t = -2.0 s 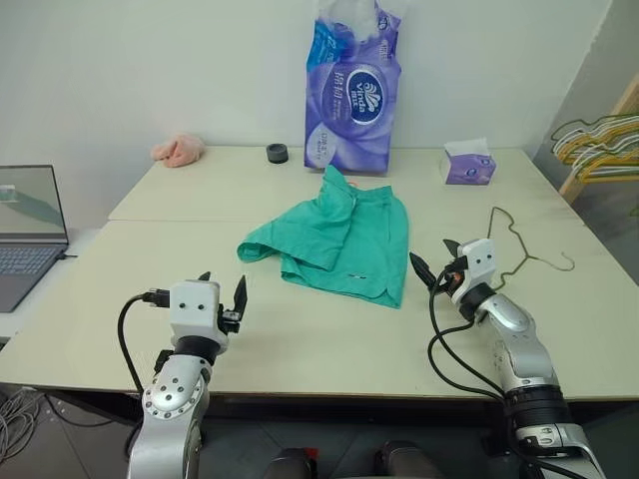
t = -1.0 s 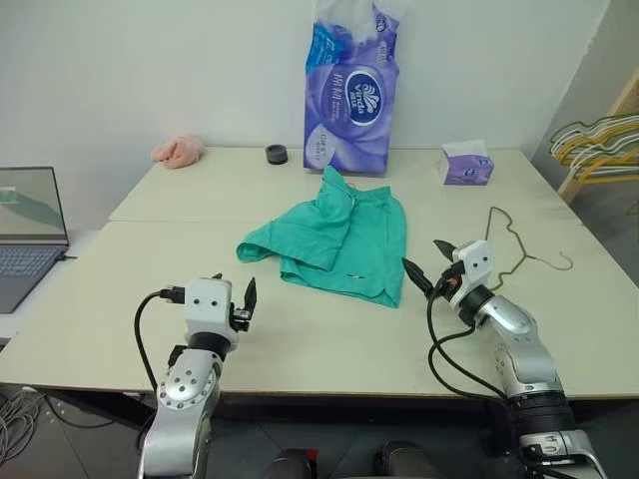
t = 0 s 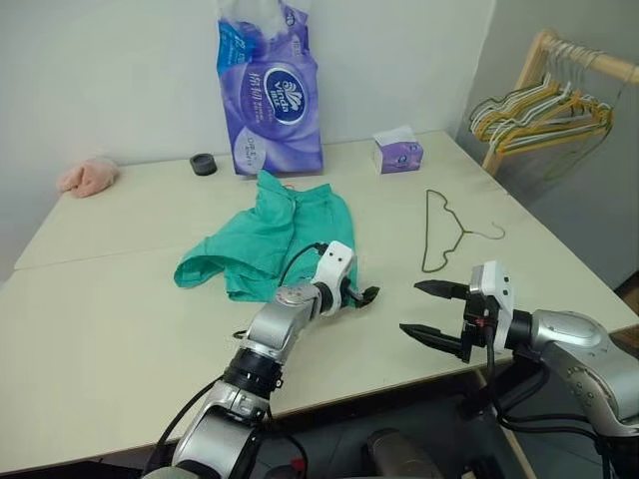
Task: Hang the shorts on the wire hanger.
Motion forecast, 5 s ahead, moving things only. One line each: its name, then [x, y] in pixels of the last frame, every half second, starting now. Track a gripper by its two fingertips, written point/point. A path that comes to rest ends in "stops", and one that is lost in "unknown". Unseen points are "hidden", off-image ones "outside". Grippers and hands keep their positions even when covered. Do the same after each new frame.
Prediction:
green shorts: [277, 242] [265, 245] [258, 259] [276, 271] [275, 268] [280, 219] [303, 158] [318, 277] [324, 299] [329, 315] [332, 327]
green wire hanger: [448, 231] [440, 230] [437, 230] [475, 239] [476, 240] [477, 240] [464, 235] [466, 237] [475, 242] stops
left gripper: [347, 276]/[379, 288] [350, 285]/[356, 287] [310, 312]/[313, 316] [266, 326]/[267, 329] [254, 315]/[255, 318] [237, 226]/[238, 229] [186, 142]/[188, 146] [222, 354]/[223, 358] [243, 390]/[244, 395] [260, 421]/[261, 429] [281, 362]/[290, 416]
right gripper: [398, 325]/[413, 285] [398, 321]/[412, 281] [390, 313]/[400, 271] [363, 302]/[365, 260] [346, 269]/[343, 237] [341, 164]/[342, 159] [364, 101]/[364, 96] [369, 310]/[367, 304] [392, 335]/[390, 329] [409, 369]/[389, 357] [387, 347]/[372, 291]

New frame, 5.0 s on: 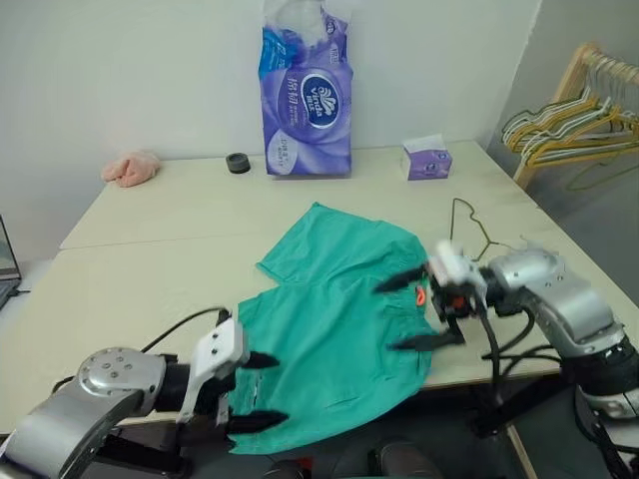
green shorts: [332, 327] [328, 329] [319, 332] [318, 333] [317, 333] [310, 336] stops
green wire hanger: [474, 242] [470, 240] [460, 237] [463, 236] [442, 221] [383, 210] [337, 232] [308, 248] [294, 254] [278, 259] [295, 266]
left gripper: [281, 362]/[290, 416] [277, 292]/[294, 331] [275, 291]/[289, 331] [275, 288]/[289, 328] [259, 255]/[279, 287] [239, 227]/[265, 246] [250, 261]/[269, 279] [263, 287]/[273, 299] [269, 294]/[274, 301] [276, 300]/[277, 303] [284, 309]/[284, 313]
right gripper: [387, 347]/[372, 291] [411, 236]/[435, 218] [436, 250]/[462, 238] [461, 259]/[474, 253] [458, 246]/[462, 243] [422, 224]/[422, 220] [385, 229]/[385, 225] [362, 239]/[361, 230] [364, 264]/[361, 234] [366, 292]/[362, 242] [369, 292]/[359, 245]

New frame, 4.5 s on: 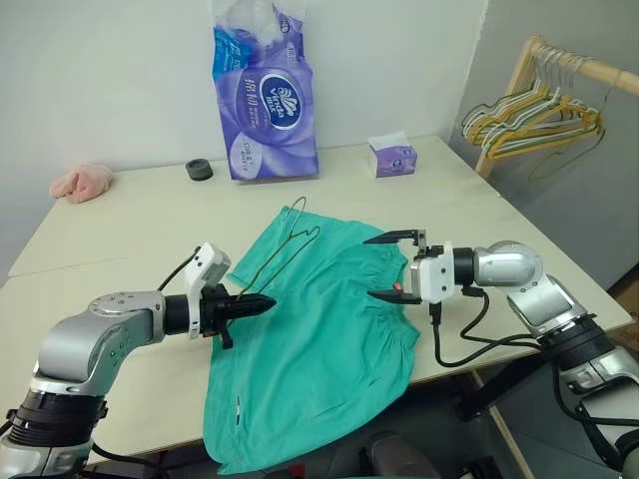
green wire hanger: [278, 259] [295, 266] [312, 272] [327, 285] [333, 293] [337, 291] [337, 286] [340, 297] [344, 297] [361, 280] [413, 264]
left gripper: [276, 300]/[277, 303] [284, 309]/[284, 313] [292, 318]/[292, 322] [294, 327]/[295, 331] [291, 312]/[296, 326] [279, 281]/[287, 304] [264, 271]/[276, 295] [266, 283]/[280, 315] [268, 291]/[282, 329] [263, 277]/[279, 312] [263, 266]/[281, 299]
right gripper: [366, 292]/[362, 242] [369, 292]/[359, 245] [372, 291]/[355, 248] [375, 291]/[370, 279] [388, 302]/[386, 298] [399, 311]/[397, 307] [398, 317]/[397, 313] [404, 326]/[403, 322] [406, 323]/[406, 319] [419, 313]/[419, 309] [460, 317]/[460, 313]

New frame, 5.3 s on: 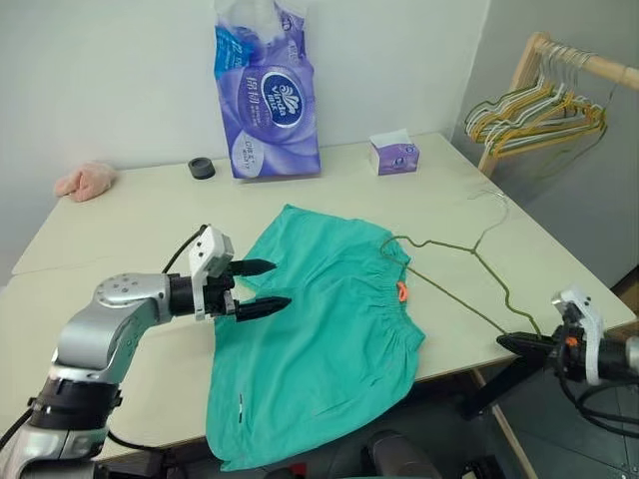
green shorts: [313, 333] [305, 336] [302, 337] [302, 337] [302, 337] [302, 337] [303, 336] [307, 323] [303, 317] [298, 317] [294, 326]
green wire hanger: [465, 272] [464, 284] [467, 293] [473, 293] [470, 293] [458, 297] [428, 285] [396, 246] [371, 231] [347, 230] [318, 243]
left gripper: [278, 265]/[293, 299] [279, 264]/[293, 299] [281, 265]/[295, 302] [282, 268]/[296, 306] [283, 268]/[296, 308] [282, 268]/[295, 308] [278, 260]/[293, 299] [254, 224]/[279, 254] [238, 197]/[268, 221] [229, 179]/[258, 209] [251, 195]/[265, 238]
right gripper: [496, 341]/[497, 337] [489, 356]/[490, 352] [489, 369]/[490, 365] [493, 370]/[494, 366] [488, 370]/[489, 366] [476, 371]/[477, 367] [446, 355]/[447, 351] [412, 311]/[412, 307] [388, 291]/[388, 288] [378, 287]/[378, 283] [372, 291]/[372, 287]

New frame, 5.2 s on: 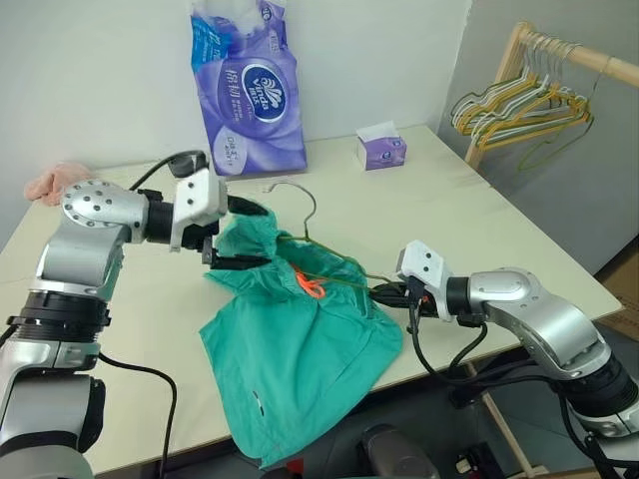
green shorts: [292, 331] [292, 334] [292, 333] [292, 333] [292, 334] [292, 334] [305, 339] [305, 341] [310, 344] [319, 347] [318, 347]
green wire hanger: [305, 253] [298, 261] [299, 267] [303, 265] [300, 263] [294, 259] [284, 264] [276, 283] [278, 279] [294, 272] [286, 287]
left gripper: [269, 213]/[273, 260] [262, 247]/[263, 286] [262, 281]/[264, 285] [267, 286]/[269, 290] [266, 285]/[268, 289] [262, 284]/[264, 288] [244, 300]/[245, 304] [239, 310]/[239, 314] [240, 309]/[240, 313] [254, 311]/[254, 314] [243, 315]/[243, 319]
right gripper: [368, 295]/[368, 291] [367, 295]/[367, 289] [382, 294]/[385, 278] [413, 316]/[418, 272] [364, 337]/[383, 300] [373, 314]/[377, 309] [392, 309]/[394, 305] [396, 315]/[397, 310] [399, 321]/[401, 316] [405, 314]/[406, 310] [406, 315]/[407, 311]

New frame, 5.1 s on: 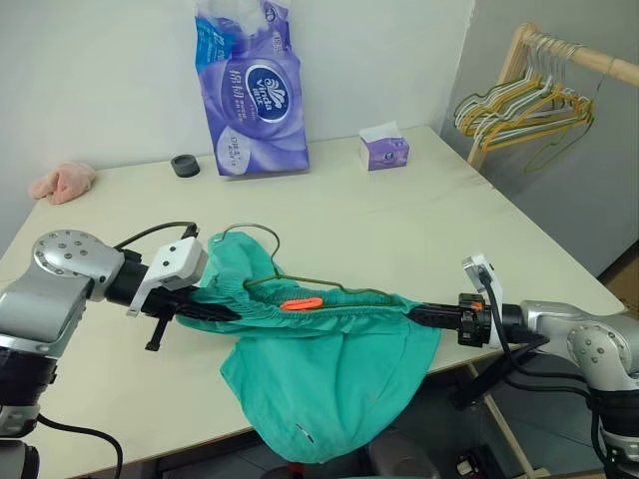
green shorts: [318, 347] [308, 341] [306, 341] [307, 341] [308, 338] [307, 335] [308, 336] [308, 336] [310, 337] [317, 336] [326, 334]
green wire hanger: [285, 290] [280, 303] [280, 301] [280, 301] [277, 301] [290, 296] [292, 297] [295, 299] [298, 299] [305, 295] [316, 290]
left gripper: [241, 315]/[241, 319] [237, 323]/[237, 326] [239, 320]/[239, 323] [239, 320]/[239, 323] [234, 319]/[234, 322] [250, 311]/[250, 314] [254, 313]/[254, 317] [257, 316]/[257, 320] [261, 306]/[264, 320] [252, 283]/[257, 317] [236, 276]/[238, 315]
right gripper: [406, 315]/[407, 311] [400, 294]/[400, 291] [396, 328]/[402, 298] [386, 330]/[397, 311] [395, 306]/[401, 300] [368, 306]/[379, 284] [367, 320]/[375, 284] [352, 323]/[360, 294] [350, 318]/[355, 306] [363, 313]/[367, 306] [375, 308]/[379, 301]

